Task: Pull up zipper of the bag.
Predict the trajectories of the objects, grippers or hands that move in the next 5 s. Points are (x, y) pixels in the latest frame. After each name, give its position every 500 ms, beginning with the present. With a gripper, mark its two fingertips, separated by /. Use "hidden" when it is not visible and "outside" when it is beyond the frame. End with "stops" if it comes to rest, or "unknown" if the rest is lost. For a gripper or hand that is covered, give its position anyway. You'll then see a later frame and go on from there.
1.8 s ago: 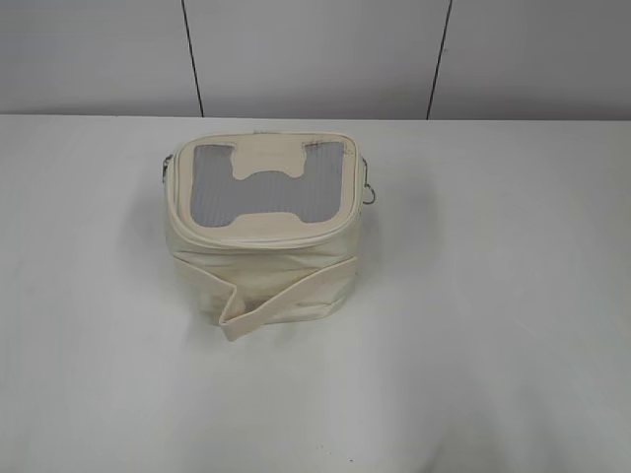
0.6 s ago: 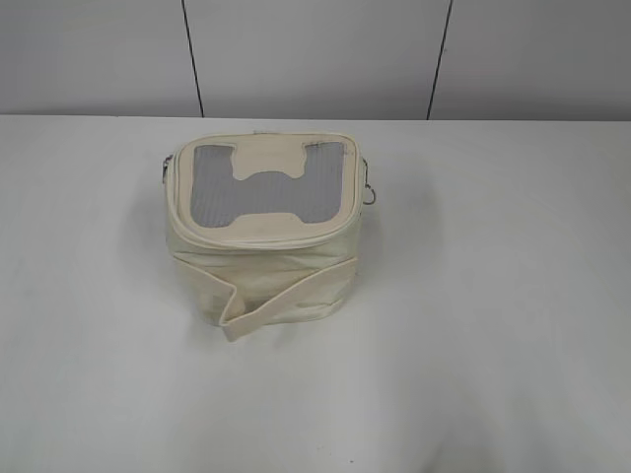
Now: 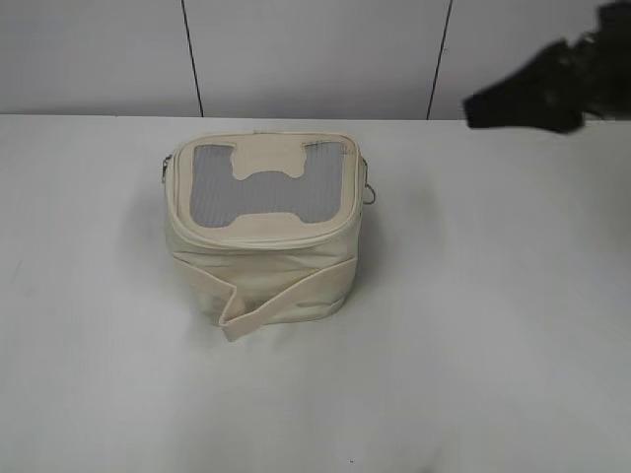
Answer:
robot's left gripper: outside outside outside outside (86, 171)/(107, 177) (145, 187)/(163, 208) (155, 188)/(172, 211) (162, 176)/(177, 198) (157, 177)/(172, 195) (162, 178)/(176, 197) (166, 187)/(180, 208)
robot's right gripper: (466, 113)/(493, 103) (272, 78)/(286, 71) (232, 143)/(246, 136) (239, 147)/(241, 146) stops

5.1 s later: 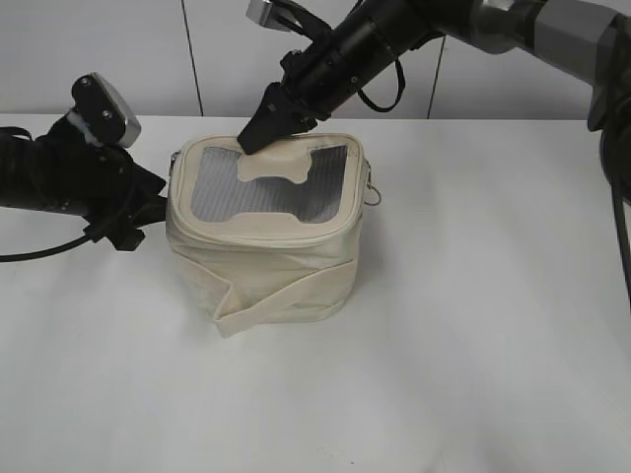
metal ring zipper pull: (173, 165) (175, 163) (175, 160) (173, 159) (159, 184) (142, 207) (228, 269) (230, 267) stops
robot's left gripper: (167, 186)/(181, 207) (169, 172)/(183, 193) (170, 156)/(185, 177) (187, 163)/(187, 164) (162, 198)/(162, 198) (131, 219)/(131, 219) (230, 279)/(230, 279) (226, 224)/(253, 252) (141, 108)/(161, 115) (314, 95)/(324, 108) (318, 125)/(327, 138)
robot's right gripper: (243, 150)/(245, 149) (244, 149)/(246, 148) (245, 148)/(248, 148) (245, 148)/(247, 147) (242, 147)/(244, 147) (239, 144)/(241, 144) (240, 148)/(242, 148) (290, 99)/(305, 102) (427, 98)/(438, 106) (429, 153)/(445, 147) (400, 189)/(415, 175)

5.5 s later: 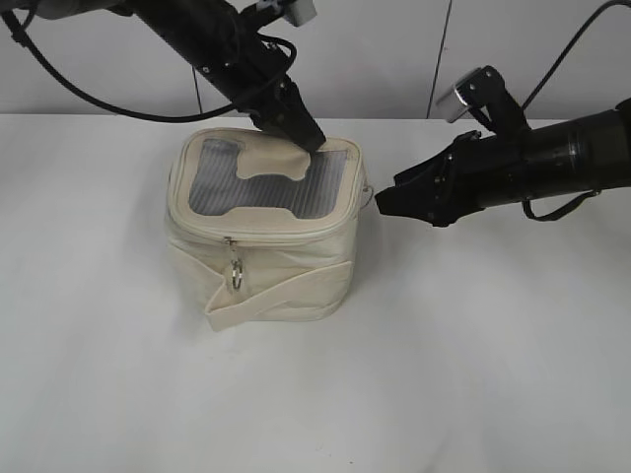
metal ring zipper pull: (235, 266) (234, 265) (234, 265) (236, 264) (238, 262) (234, 257) stops
metal ring zipper pull: (367, 192) (365, 193) (363, 194) (367, 210) (360, 235) (287, 254) (263, 256) (261, 261) stops
robot's left gripper: (320, 145)/(321, 146) (320, 144)/(321, 145) (319, 144)/(320, 145) (320, 143)/(321, 145) (321, 141)/(323, 142) (326, 142)/(328, 142) (314, 129)/(333, 128) (248, 83)/(268, 81) outside outside outside
robot's right gripper: (378, 203)/(395, 187) (361, 209)/(375, 191) (349, 205)/(359, 195) (364, 229)/(364, 229) (363, 275)/(364, 274) (232, 289)/(233, 288) (204, 348)/(237, 334) (407, 330)/(441, 321) outside outside outside

